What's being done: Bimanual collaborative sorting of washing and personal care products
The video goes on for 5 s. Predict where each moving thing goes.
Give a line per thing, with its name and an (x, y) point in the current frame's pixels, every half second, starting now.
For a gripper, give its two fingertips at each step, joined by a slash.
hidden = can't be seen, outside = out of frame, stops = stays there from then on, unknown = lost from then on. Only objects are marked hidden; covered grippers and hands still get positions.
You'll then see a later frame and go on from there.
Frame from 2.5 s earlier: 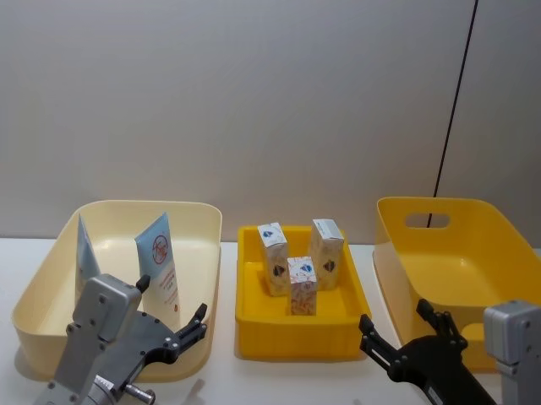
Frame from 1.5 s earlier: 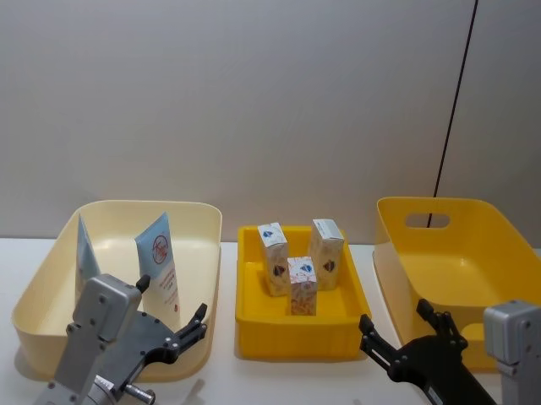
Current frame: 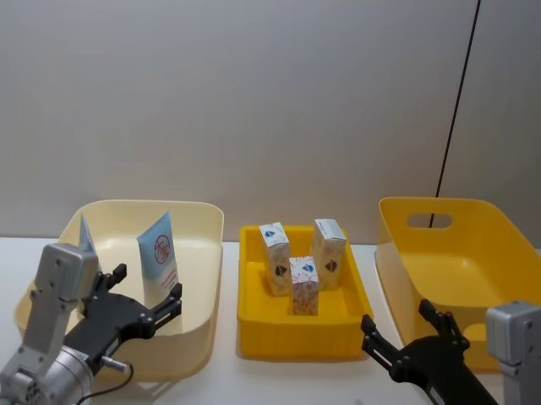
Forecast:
blue and white lotion tube: (161, 275) (161, 275) (161, 275) (161, 275) (161, 275) (164, 269) (178, 240) (212, 215) (263, 220) (308, 241) (320, 250)
robot's left gripper: (122, 266)/(175, 285) (118, 266)/(169, 282) (127, 257)/(176, 272) (138, 252)/(184, 266) (152, 253)/(176, 260) (159, 251)/(172, 255) (173, 216)/(186, 221) (211, 188)/(223, 194) (276, 196)/(287, 204) (316, 217)/(327, 225) (326, 225)/(337, 234)

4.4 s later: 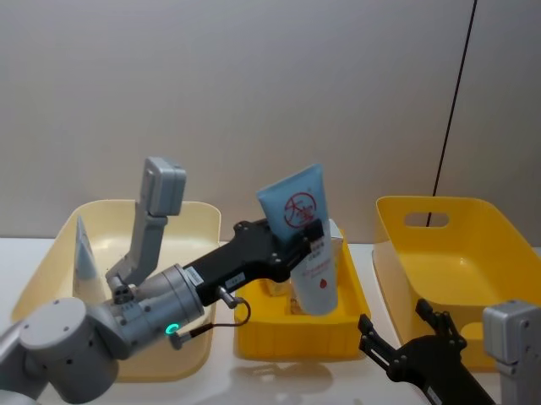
blue and white lotion tube: (305, 239) (319, 250) (323, 253) (324, 254) (324, 253) (324, 251) (323, 252) (324, 254) (330, 248) (373, 230) (425, 207)
robot's left gripper: (311, 213)/(321, 222) (325, 224)/(336, 233) (329, 228)/(340, 237) (330, 229)/(341, 238) (331, 229)/(341, 238) (331, 229)/(341, 238) (331, 229)/(341, 238) (327, 224)/(349, 242) (318, 218)/(357, 250) stops
robot's right gripper: (364, 319)/(420, 302) (364, 318)/(420, 302) (361, 318)/(416, 299) (341, 328)/(393, 300) (325, 310)/(377, 283) (296, 296)/(348, 269) (286, 289)/(327, 266) (285, 284)/(317, 267) (303, 272)/(331, 259) (346, 241)/(376, 232) (400, 207)/(431, 203)

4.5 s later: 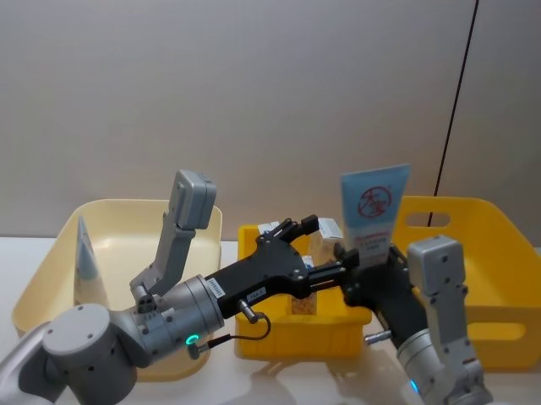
blue and white lotion tube: (373, 230) (425, 207) (478, 184) (497, 180) (490, 190) (483, 209) (474, 232) (464, 259) (456, 281) (451, 283) (449, 287)
yellow basket with handle slots: (467, 282) (467, 282) (467, 282) (467, 282) (467, 282) (468, 280) (472, 274) (480, 260) (485, 250) (482, 254) (478, 259)
robot's right gripper: (346, 241)/(376, 232) (400, 207)/(431, 203) (458, 183)/(492, 182) (482, 188)/(516, 187) (470, 201)/(502, 198) (468, 227)/(500, 224) (459, 246)/(491, 244) (440, 261)/(495, 257) (438, 263)/(495, 258) (438, 255)/(496, 252) (446, 227)/(506, 228)

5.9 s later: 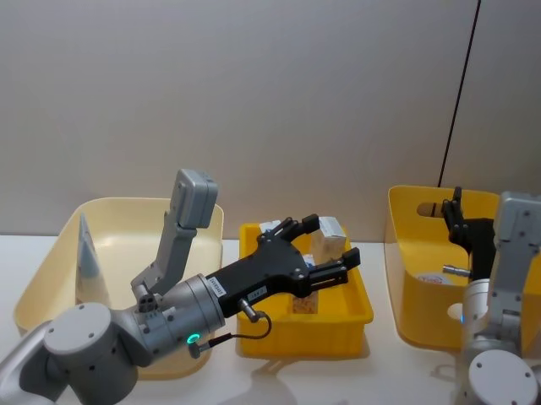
robot's left gripper: (316, 218)/(356, 251) (276, 238)/(319, 269) (230, 256)/(277, 286) (182, 269)/(234, 298) (148, 276)/(202, 304) stops
robot's right gripper: (458, 193)/(522, 200) (443, 221)/(506, 222) (412, 260)/(472, 254) (371, 309)/(428, 295) (364, 319)/(420, 302) (363, 319)/(419, 302) (342, 307)/(396, 289) (317, 288)/(368, 271) (294, 277)/(345, 261) (280, 280)/(329, 264) (272, 281)/(319, 266)

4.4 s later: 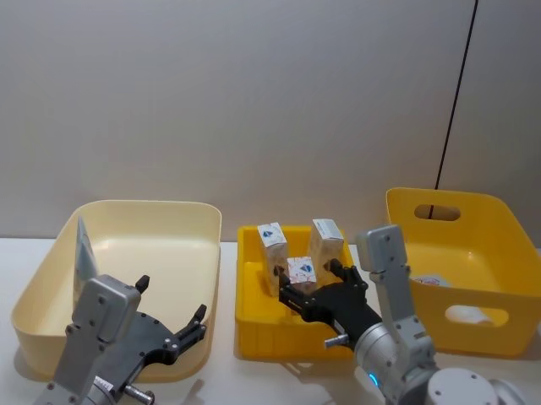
pink patterned carton: (303, 286) (302, 286) (299, 286) (299, 278) (321, 240) (393, 179) (462, 172) (487, 200) (478, 237) (467, 258) (457, 270)
robot's right gripper: (283, 278)/(332, 262) (273, 281)/(321, 266) (275, 278)/(309, 268) (287, 266)/(308, 259) (315, 216)/(339, 210) (390, 149)/(416, 146) (473, 142)/(502, 142) (483, 184)/(511, 184) (466, 219)/(492, 219) (456, 241)/(482, 240) (440, 247)/(491, 246)

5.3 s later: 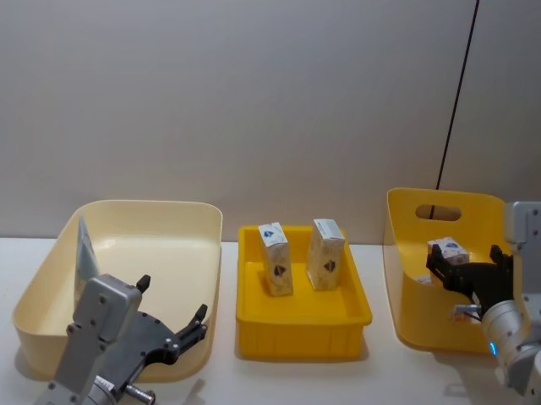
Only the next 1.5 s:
pink patterned carton: (451, 278) (436, 284) stops
robot's right gripper: (437, 248)/(494, 247) (438, 228)/(496, 227) (443, 192)/(502, 192) (432, 208)/(491, 206)

